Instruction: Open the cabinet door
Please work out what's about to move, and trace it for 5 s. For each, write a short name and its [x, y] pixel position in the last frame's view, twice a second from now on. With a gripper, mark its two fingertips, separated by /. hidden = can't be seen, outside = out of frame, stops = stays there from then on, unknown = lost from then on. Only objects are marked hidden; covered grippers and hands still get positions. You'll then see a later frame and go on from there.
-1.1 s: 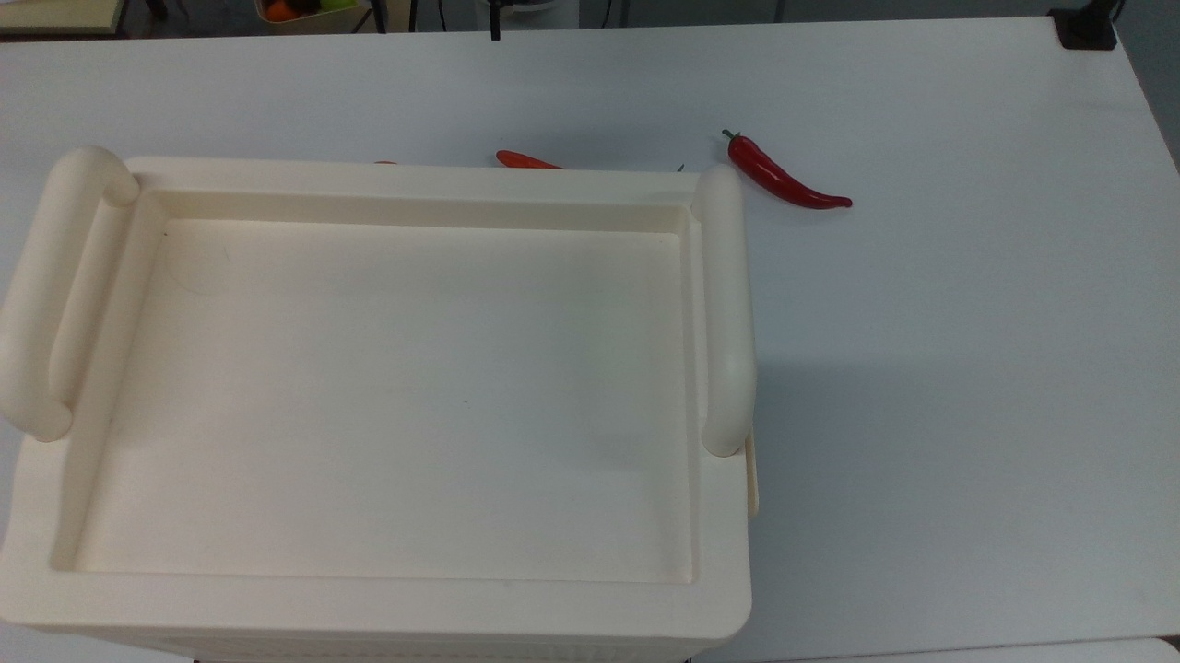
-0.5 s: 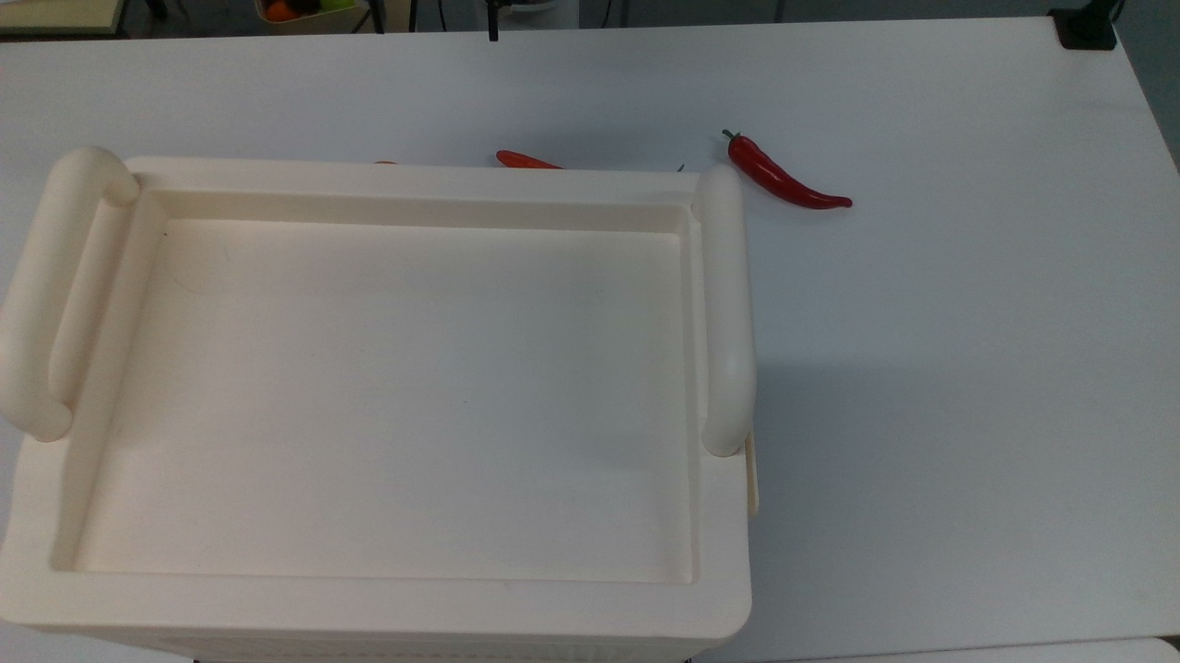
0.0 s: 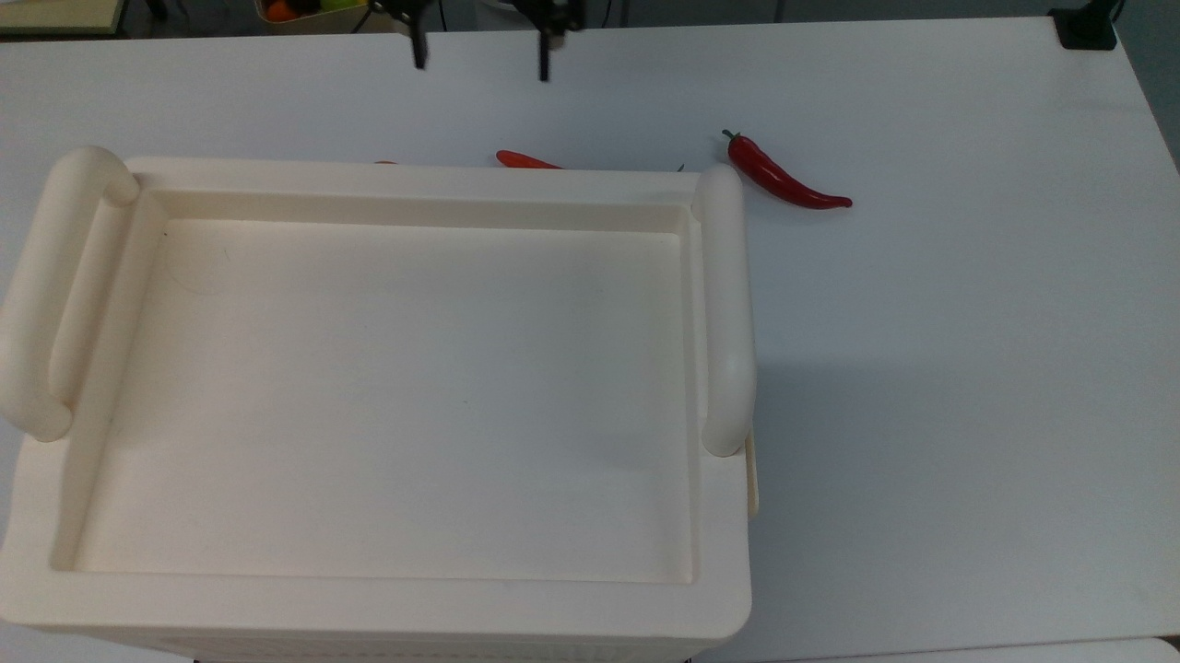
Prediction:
cream cabinet door: hidden hidden hidden hidden hidden hidden hidden [447, 225] [444, 217] [442, 209] [416, 185]
gripper: [442, 75]/[553, 86] [535, 215]/[651, 219] [543, 239]/[655, 242] [593, 255]/[640, 257] [589, 263]/[636, 265] [608, 271]/[625, 272] [605, 243]/[622, 244] [559, 184]/[625, 193] [519, 82]/[646, 101] [558, 153]/[691, 163] [522, 155]/[646, 172]

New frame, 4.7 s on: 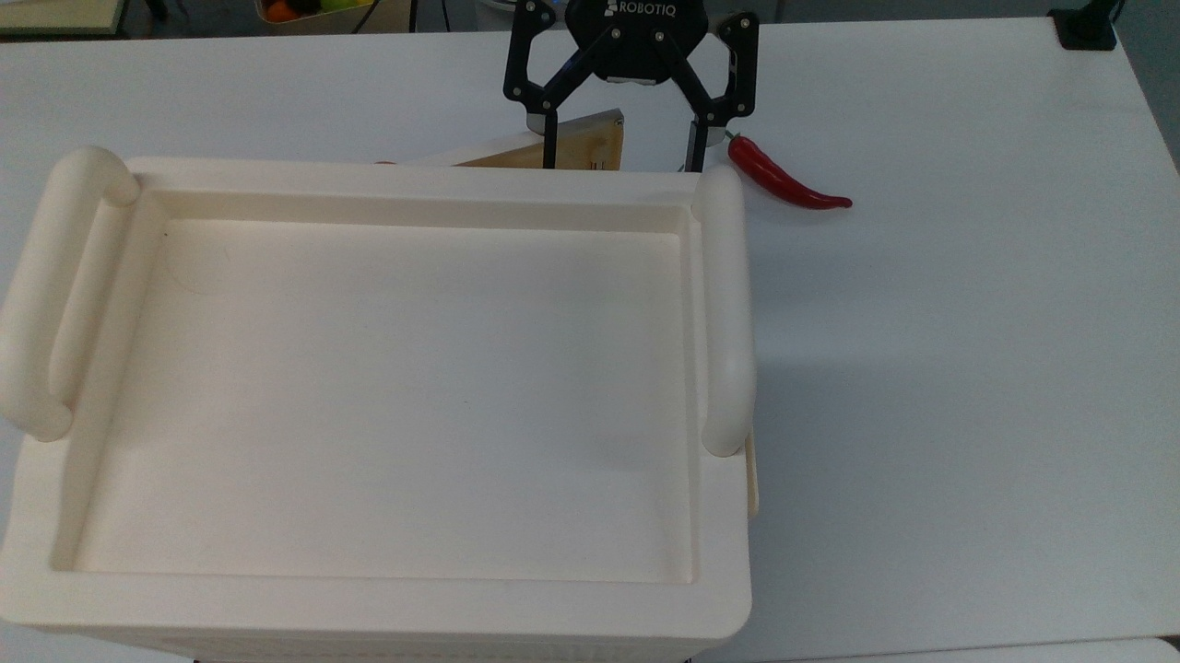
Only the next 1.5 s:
cream cabinet door: [441, 206] [398, 169] [322, 135] [247, 130]
gripper: [556, 174]/[685, 184] [476, 116]/[595, 139] [446, 70]/[557, 93] [454, 80]/[558, 92]

